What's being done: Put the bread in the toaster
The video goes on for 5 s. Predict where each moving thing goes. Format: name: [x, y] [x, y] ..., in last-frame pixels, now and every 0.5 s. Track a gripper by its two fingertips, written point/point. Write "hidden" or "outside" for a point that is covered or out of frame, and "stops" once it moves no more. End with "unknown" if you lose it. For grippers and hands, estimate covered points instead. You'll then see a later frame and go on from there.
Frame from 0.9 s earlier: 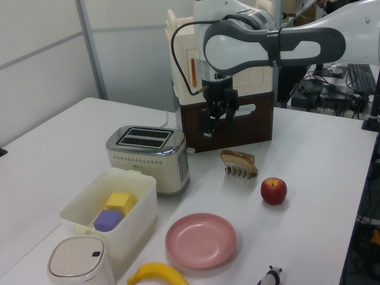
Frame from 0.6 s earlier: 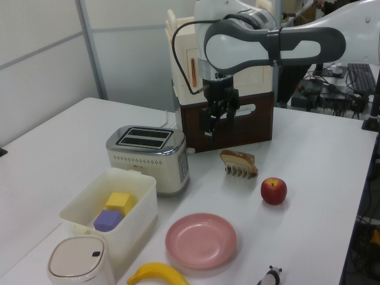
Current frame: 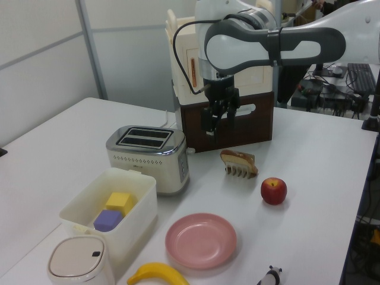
slice of bread: [239, 163] [239, 163] [239, 163] [239, 163] [238, 162] [235, 155] [233, 131] [208, 122] [188, 129] [165, 120] [150, 115]
gripper: [231, 126]/[213, 140] [241, 120]/[227, 137] [240, 135]/[229, 154] [240, 141]/[230, 159] [237, 150]/[233, 157] [232, 144]/[231, 146] [232, 116]/[231, 118] [208, 105]/[206, 107] [185, 116]/[184, 117] [167, 109]/[165, 110] [155, 99]/[153, 100]

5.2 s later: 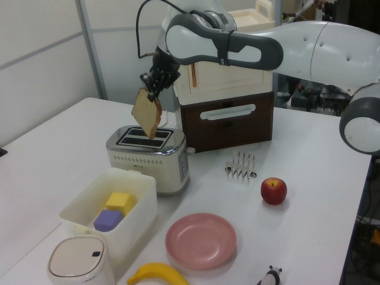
slice of bread: [147, 113] [143, 119] [147, 132] [142, 138] [140, 140] [140, 140] [140, 140] [140, 141] [142, 146] stops
gripper: [153, 98]/[151, 99] [149, 105]/[147, 105] [150, 123]/[148, 124] [155, 121]/[144, 127] [157, 109]/[136, 117] [160, 107]/[139, 116] [154, 129]/[134, 143] [157, 119]/[137, 132] [162, 107]/[142, 119] [191, 108]/[169, 120] [224, 112]/[202, 124]

